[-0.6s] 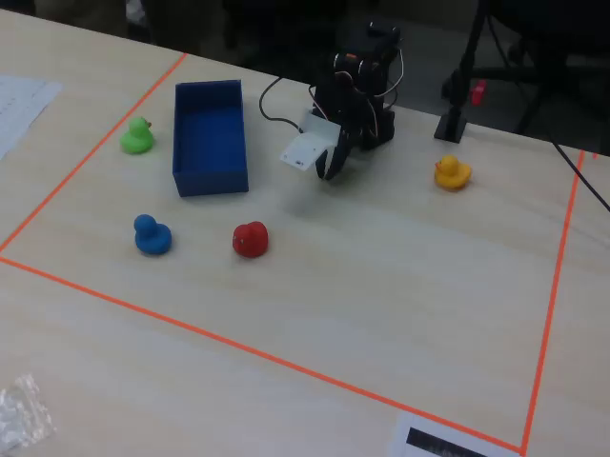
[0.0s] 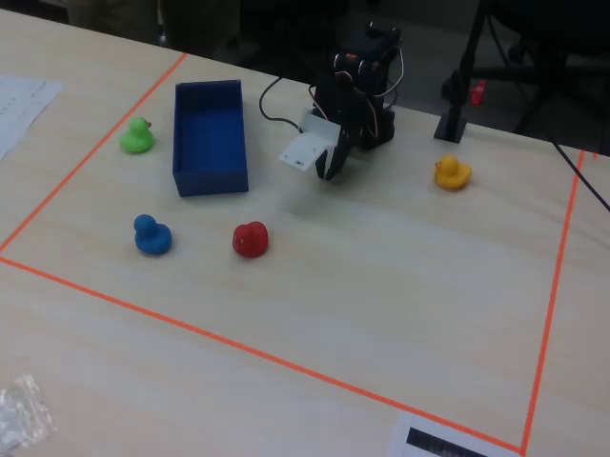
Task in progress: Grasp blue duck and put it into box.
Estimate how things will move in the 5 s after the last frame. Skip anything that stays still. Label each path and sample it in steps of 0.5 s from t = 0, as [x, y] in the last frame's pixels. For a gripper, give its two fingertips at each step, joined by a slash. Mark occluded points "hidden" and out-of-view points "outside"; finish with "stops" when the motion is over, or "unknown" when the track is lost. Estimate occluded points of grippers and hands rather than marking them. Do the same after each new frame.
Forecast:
blue rubber duck: [152, 236] [152, 236] [152, 236] [152, 236] [152, 236] [152, 236] [152, 236] [152, 236] [152, 236] [147, 220] [141, 129]
gripper: [324, 179]/[324, 180] [327, 180]/[327, 180] [247, 113]/[247, 113] [172, 96]/[179, 108] [117, 126]/[122, 142] [104, 156]/[108, 175] [123, 195]/[132, 215] [127, 211]/[137, 232] [128, 218]/[138, 238] [146, 226]/[148, 230] [110, 124]/[111, 126]

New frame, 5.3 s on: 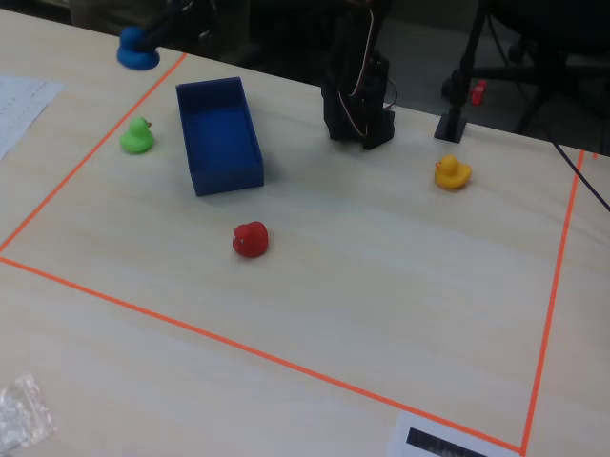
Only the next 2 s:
blue rubber duck: [137, 50] [194, 109] [211, 137] [214, 148] [213, 149]
gripper: [133, 44]/[133, 46] [190, 104]/[190, 107] [203, 125]/[205, 132] [194, 101]/[198, 108] [320, 153]/[320, 153]

